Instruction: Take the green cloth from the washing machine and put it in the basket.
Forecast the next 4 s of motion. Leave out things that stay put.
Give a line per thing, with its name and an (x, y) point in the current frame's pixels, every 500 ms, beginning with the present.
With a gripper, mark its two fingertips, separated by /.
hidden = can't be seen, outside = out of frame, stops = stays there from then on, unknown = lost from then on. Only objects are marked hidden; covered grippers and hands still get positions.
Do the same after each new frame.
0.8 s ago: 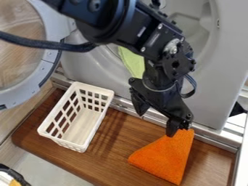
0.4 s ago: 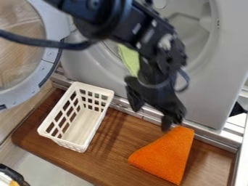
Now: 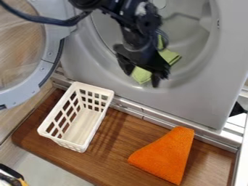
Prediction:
green cloth: (148, 58) (148, 58) (150, 59) (150, 62) (146, 62) (128, 72) (89, 94) (76, 111) (78, 126)
black robot gripper: (128, 75)/(155, 87) (131, 58)/(156, 65) (134, 58)/(158, 64) (138, 65)/(154, 68) (138, 65)/(146, 66) (117, 73)/(125, 73) (78, 95)/(87, 95) (61, 104)/(78, 105) (58, 105)/(85, 107)

